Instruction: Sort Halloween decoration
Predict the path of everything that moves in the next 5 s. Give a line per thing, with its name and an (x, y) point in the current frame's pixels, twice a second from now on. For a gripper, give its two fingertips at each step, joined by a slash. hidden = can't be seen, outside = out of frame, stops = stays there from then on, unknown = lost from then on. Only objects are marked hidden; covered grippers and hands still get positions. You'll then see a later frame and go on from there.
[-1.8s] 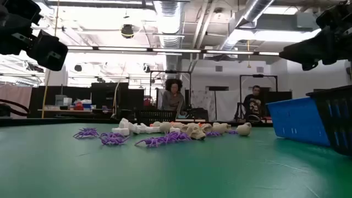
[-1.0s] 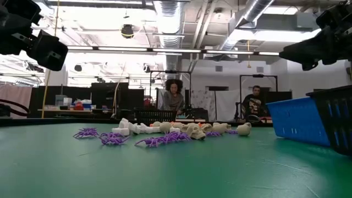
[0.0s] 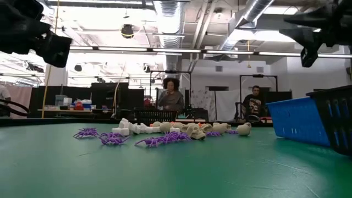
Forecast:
robot's left gripper: (71, 44)/(53, 31) (85, 40)/(77, 27) (89, 50)/(88, 38) (89, 52)/(88, 40) (89, 53)/(88, 41) (89, 56)/(88, 45) (88, 59)/(88, 46) (88, 61)/(88, 49) stops
robot's right gripper: (279, 25)/(275, 34) (270, 35)/(270, 41) (252, 74)/(260, 77) (235, 98)/(248, 101) (230, 122)/(243, 123) (229, 109)/(242, 111) (244, 111)/(258, 112) (248, 132)/(263, 132) (256, 134)/(257, 134) (243, 120)/(243, 120) (243, 103)/(243, 103)

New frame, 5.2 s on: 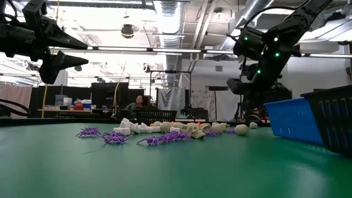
robot's right gripper: (242, 109)/(247, 109) (243, 123)/(258, 122) (249, 136)/(260, 135) (249, 132)/(252, 132) (215, 103)/(218, 104) (173, 95)/(175, 96) (159, 103)/(163, 103) (156, 92)/(166, 94) (215, 50)/(221, 54) (221, 82)/(227, 84) (210, 108)/(217, 110)

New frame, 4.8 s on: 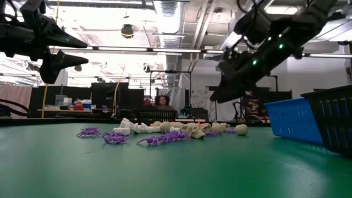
small beige toy skull: (216, 125) hidden hidden hidden (195, 101) (175, 108) (156, 114) (162, 122) stops
robot's right gripper: (211, 100)/(218, 102) (210, 121)/(218, 122) (212, 128)/(216, 128) (208, 118)/(209, 118) (185, 90)/(185, 90) (164, 87)/(164, 87) (155, 95)/(162, 97) (156, 90)/(162, 90) (156, 105)/(163, 105) (158, 118)/(164, 117) (162, 122)/(167, 121)

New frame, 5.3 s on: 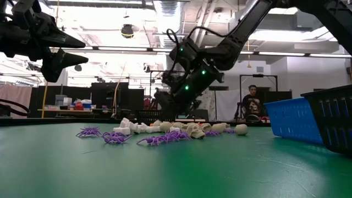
robot's left gripper: (87, 61)/(85, 49) (88, 61)/(85, 49) (88, 61)/(86, 49) (88, 62)/(86, 51) (88, 62)/(86, 50) (88, 62)/(86, 50) (88, 62)/(85, 50) (88, 62)/(86, 51) (88, 62)/(86, 51) (84, 61)/(78, 48) (85, 68)/(78, 56)
robot's right gripper: (161, 117)/(162, 117) (156, 109)/(163, 109) (153, 105)/(163, 105) (152, 112)/(162, 111) (153, 126)/(162, 124) (157, 127)/(160, 126) (153, 102)/(156, 102) (156, 91)/(159, 91) (155, 93)/(164, 96) (157, 35)/(161, 42) outside/(229, 4)

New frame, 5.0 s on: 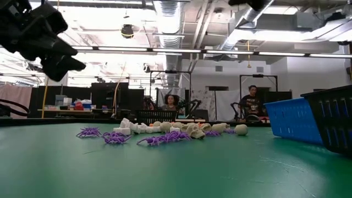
purple toy spider: (231, 131) (231, 131) (231, 131) (231, 131) (232, 129) (238, 115) (245, 101) hidden hidden hidden hidden
robot's left gripper: (85, 68)/(78, 56) (89, 71)/(85, 59) (88, 74)/(84, 62) stops
robot's right gripper: outside/(229, 4) (236, 75)/(237, 77) (229, 107)/(233, 108) (228, 127)/(232, 125) (229, 134)/(233, 132) (232, 132)/(233, 132) (233, 106)/(233, 106) outside outside outside (266, 44)/(263, 50)

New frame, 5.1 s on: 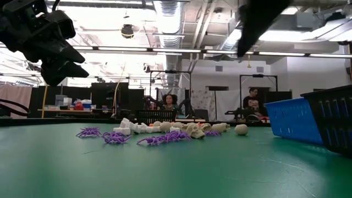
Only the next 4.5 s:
purple toy spider: (211, 134) (211, 134) (211, 134) (216, 134) (218, 134) (259, 97) (299, 60) hidden hidden hidden
robot's right gripper: (241, 52)/(239, 56) (218, 101)/(215, 101) (208, 122)/(205, 120) (210, 139)/(208, 136) (209, 136)/(209, 136) (209, 102)/(209, 102) (332, 40)/(332, 40) outside outside (324, 38)/(316, 46)

